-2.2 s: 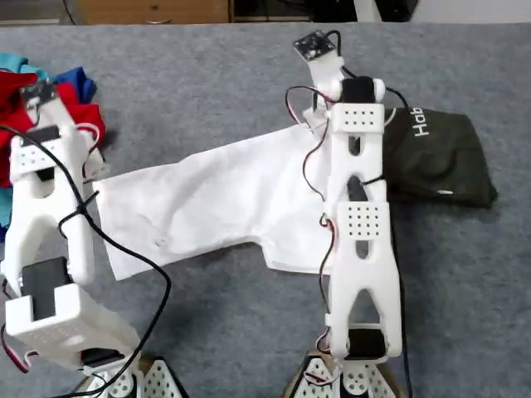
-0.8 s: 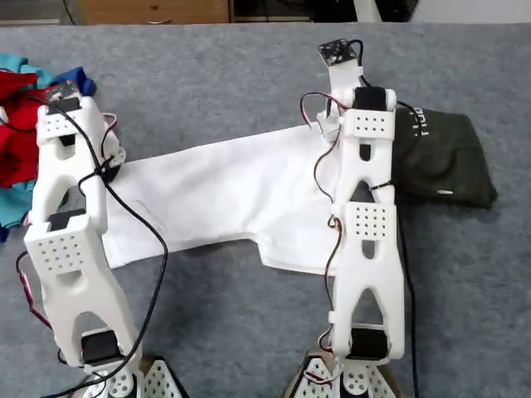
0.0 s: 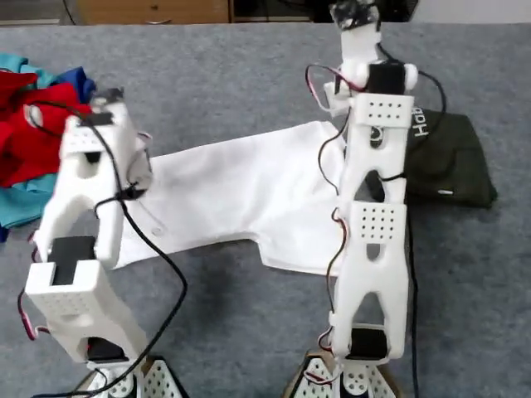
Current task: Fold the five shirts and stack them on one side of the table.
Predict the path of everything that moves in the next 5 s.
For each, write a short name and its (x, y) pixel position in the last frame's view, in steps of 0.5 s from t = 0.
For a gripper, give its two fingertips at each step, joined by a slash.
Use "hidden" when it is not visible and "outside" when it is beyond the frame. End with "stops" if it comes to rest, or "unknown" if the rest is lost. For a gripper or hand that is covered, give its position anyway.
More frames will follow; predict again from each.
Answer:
left gripper: (138, 196)/(132, 197) (140, 202)/(134, 203) (142, 209)/(136, 210) (135, 213)/(129, 214) (133, 221)/(127, 222) (133, 220)/(127, 221) (127, 232)/(121, 233) (119, 217)/(113, 219) (125, 239)/(119, 240) (121, 252)/(115, 253) (106, 251)/(100, 253)
right gripper: (351, 121)/(357, 120) (336, 131)/(342, 130) (322, 142)/(328, 140) (316, 146)/(322, 143) stops

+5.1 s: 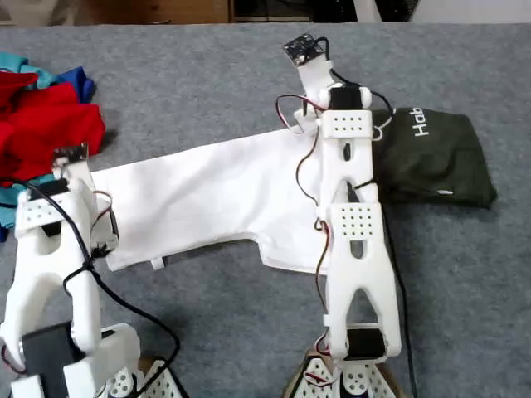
left gripper: (103, 251)/(97, 253) (101, 192)/(96, 196) (107, 175)/(102, 178) (108, 172)/(103, 176) (108, 172)/(103, 176) (107, 172)/(102, 176) (103, 160)/(98, 163) (104, 158)/(99, 160) (109, 166)/(104, 169) (108, 169)/(103, 172) (115, 173)/(110, 177)
right gripper: (319, 145)/(324, 143) (326, 135)/(332, 133) (321, 144)/(327, 142) (329, 137)/(335, 134) (329, 136)/(335, 133) (329, 136)/(335, 133) (329, 136)/(335, 133) (330, 136)/(336, 133) (333, 133)/(339, 130) (345, 116)/(350, 113) (332, 178)/(337, 167)

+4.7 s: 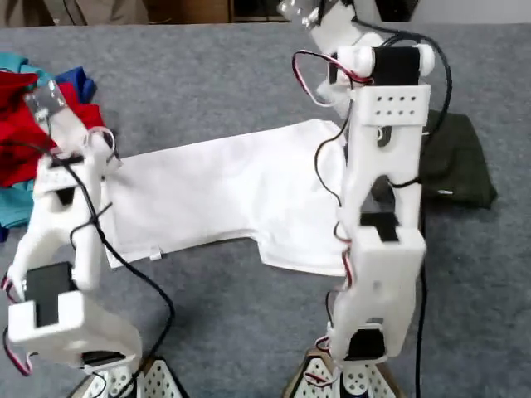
left gripper: (109, 172)/(105, 176) (119, 174)/(114, 178) (126, 175)/(121, 179) stops
right gripper: (348, 119)/(353, 115) (321, 217)/(325, 202) (303, 277)/(306, 255) (299, 277)/(302, 259) (309, 259)/(310, 253) (304, 192)/(305, 187) (288, 176)/(289, 170) (278, 164)/(280, 157) (284, 176)/(287, 167) (267, 187)/(269, 180) (267, 181)/(270, 175)

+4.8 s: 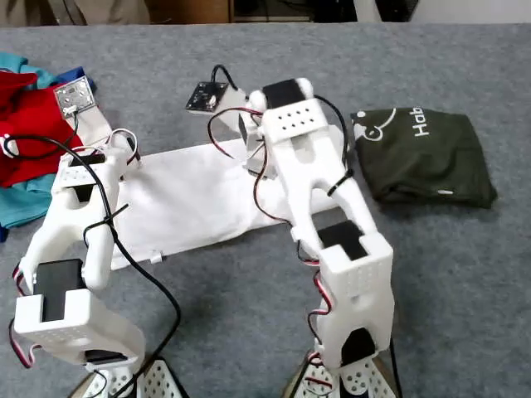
white shirt: (224, 191) (224, 191) (224, 191) (224, 191) (224, 191) (224, 191) (224, 191) (230, 188) (251, 182) (273, 177) (283, 175)
left gripper: (128, 175)/(123, 179) (128, 175)/(123, 179) (128, 175)/(123, 179) (119, 190)/(102, 197) (110, 206)/(82, 214) (118, 209)/(88, 218) (120, 215)/(100, 220) (128, 201)/(121, 202) (176, 169)/(171, 170) (256, 156)/(251, 155) (307, 160)/(301, 159)
right gripper: (269, 173)/(271, 167) (265, 193)/(269, 187) (272, 148)/(276, 144) (324, 136)/(329, 134) (375, 124)/(381, 124) (376, 125)/(382, 125) (377, 126)/(383, 126) (406, 118)/(412, 118) (471, 109)/(477, 111) (508, 118)/(514, 119) (516, 120)/(522, 122)

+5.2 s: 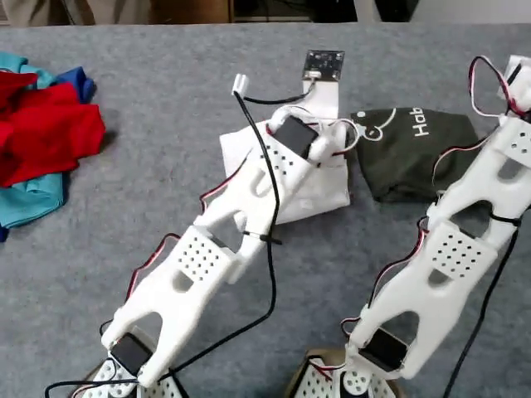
left gripper: (319, 163)/(314, 163) (275, 159)/(270, 159) (231, 155)/(226, 156) (187, 151)/(182, 153) (186, 154)/(180, 156) (186, 154)/(180, 157) (186, 154)/(180, 157) (186, 154)/(180, 157) (186, 154)/(180, 157) (196, 147)/(190, 149) (228, 159)/(222, 161)
right gripper: (516, 120)/(522, 122) (456, 120)/(462, 120) (397, 119)/(402, 117) (337, 119)/(342, 115) (309, 154)/(313, 149) (311, 170)/(314, 165) (331, 174)/(335, 169) (306, 166)/(309, 161) (329, 182)/(332, 177) (349, 189)/(352, 184) (348, 200)/(352, 195)

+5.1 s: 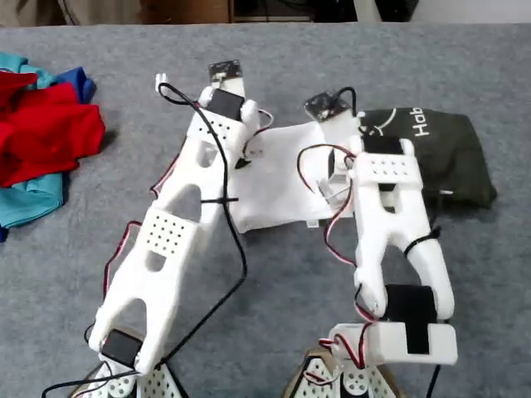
left gripper: (241, 167)/(236, 168) (229, 158)/(223, 159) (226, 142)/(220, 143) (230, 144)/(224, 146) (212, 135)/(206, 136) (212, 150)/(206, 152) stops
right gripper: (341, 202)/(345, 198) (343, 204)/(347, 200) (359, 189)/(363, 185) (352, 195)/(356, 191) (360, 192)/(365, 188) (369, 227)/(377, 225) (337, 215)/(355, 216) (319, 204)/(352, 213) (316, 202)/(355, 213) (320, 200)/(351, 207) (324, 199)/(345, 204)

